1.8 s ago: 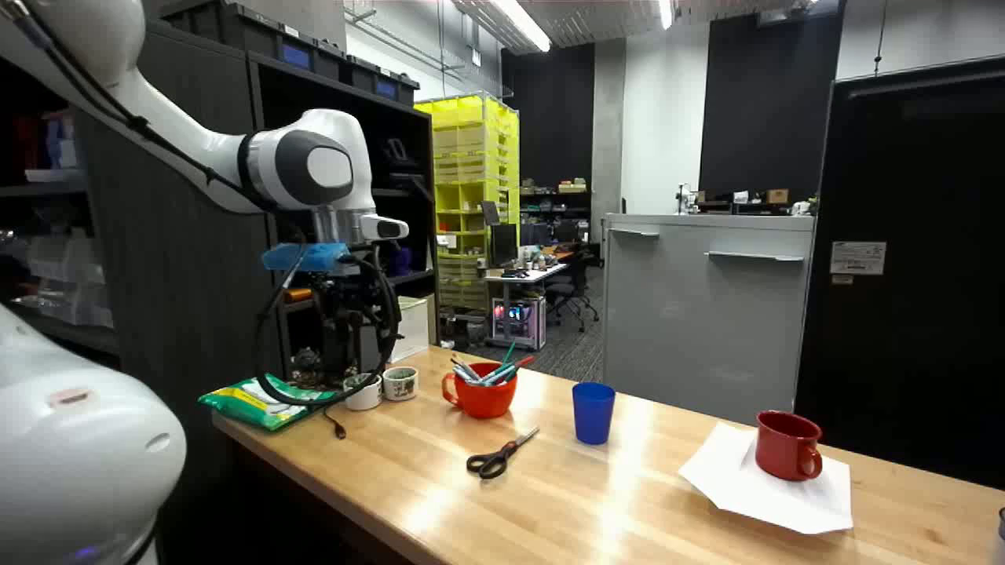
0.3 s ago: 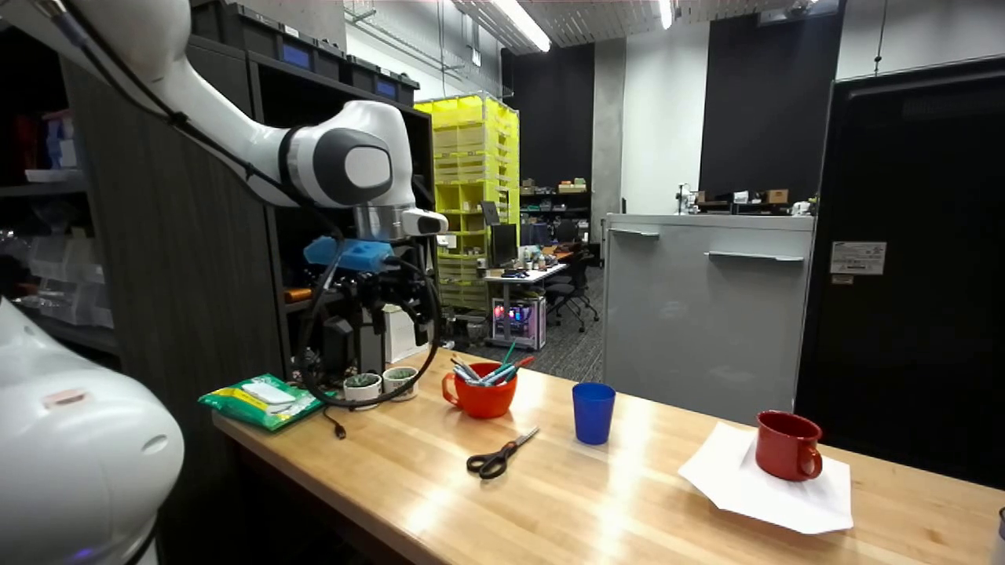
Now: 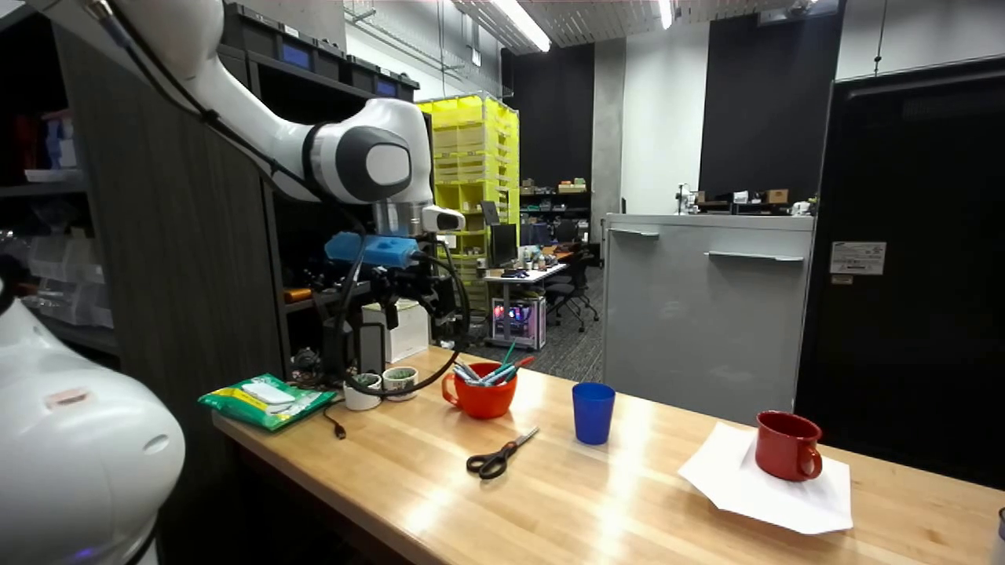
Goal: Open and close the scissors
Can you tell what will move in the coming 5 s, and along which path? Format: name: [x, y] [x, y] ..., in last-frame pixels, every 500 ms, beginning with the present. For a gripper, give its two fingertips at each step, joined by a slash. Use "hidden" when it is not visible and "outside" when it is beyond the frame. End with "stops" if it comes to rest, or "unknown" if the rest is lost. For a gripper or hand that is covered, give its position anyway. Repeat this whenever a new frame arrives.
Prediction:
gripper: [437, 339]/[396, 329] [437, 344]/[396, 334] [464, 384]/[420, 377] [491, 417]/[445, 410] [502, 434]/[457, 426] [507, 443]/[464, 434] [509, 452]/[467, 442] [503, 462]/[471, 454] [500, 467]/[472, 460] stops

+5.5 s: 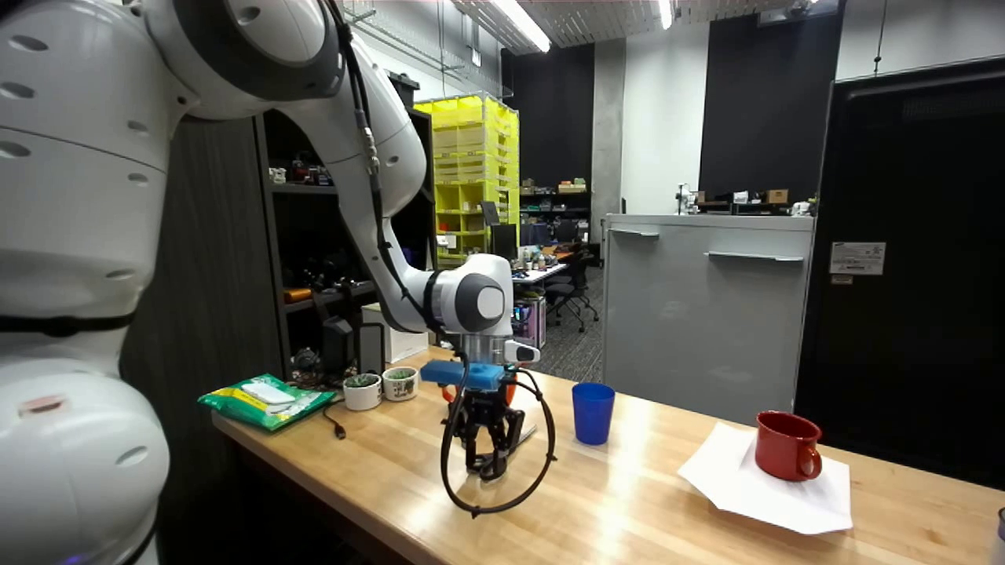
gripper: [497, 471]/[473, 464] [494, 471]/[478, 467] [497, 472]/[476, 466] [498, 472]/[476, 467] [507, 474]/[466, 463] [509, 474]/[466, 463] [510, 474]/[468, 463] [502, 473]/[477, 467] [496, 471]/[485, 469] [503, 472]/[480, 466] [518, 469]/[476, 456]

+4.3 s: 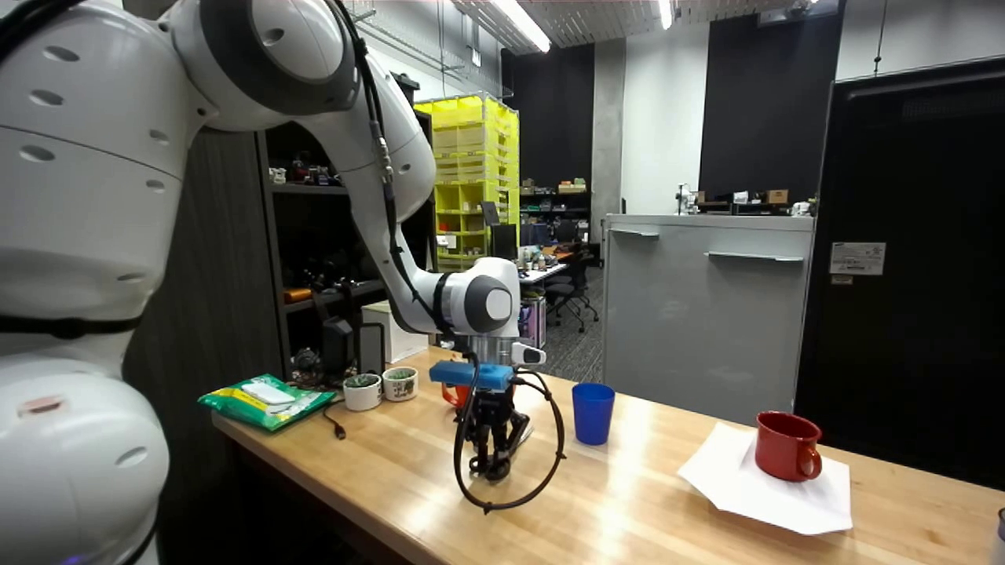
gripper: [497, 472]/[484, 468] [510, 471]/[477, 462] [520, 468]/[478, 454] [518, 468]/[479, 455] [514, 469]/[482, 458] [510, 463]/[480, 454] [504, 461]/[473, 453] stops

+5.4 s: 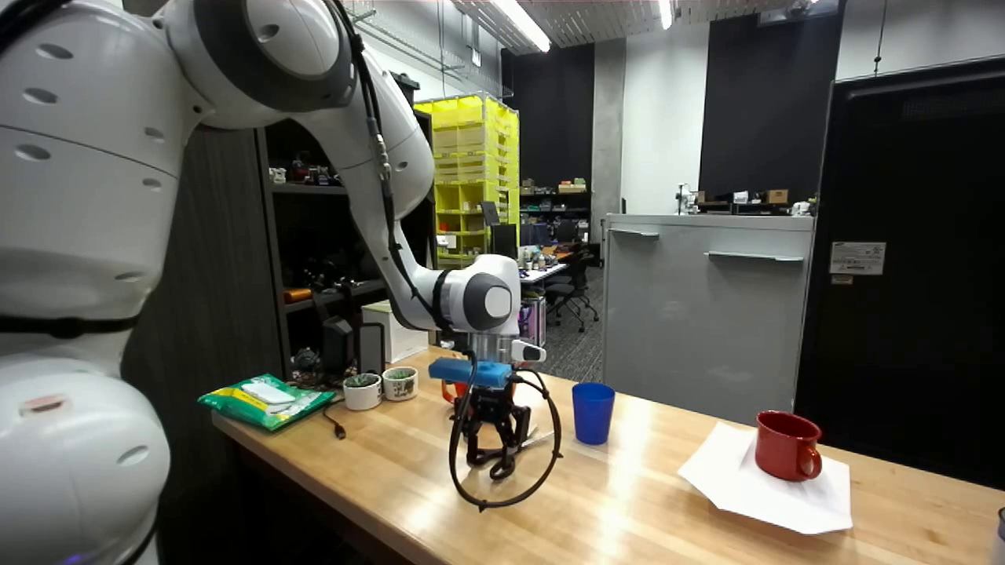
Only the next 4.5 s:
gripper: [506, 468]/[474, 459] [510, 469]/[472, 459] [505, 466]/[479, 459] [497, 463]/[489, 461] [497, 462]/[489, 460] [503, 460]/[481, 455] [510, 449]/[476, 441] [508, 410]/[469, 402] [494, 375]/[447, 368] [479, 347]/[429, 341]

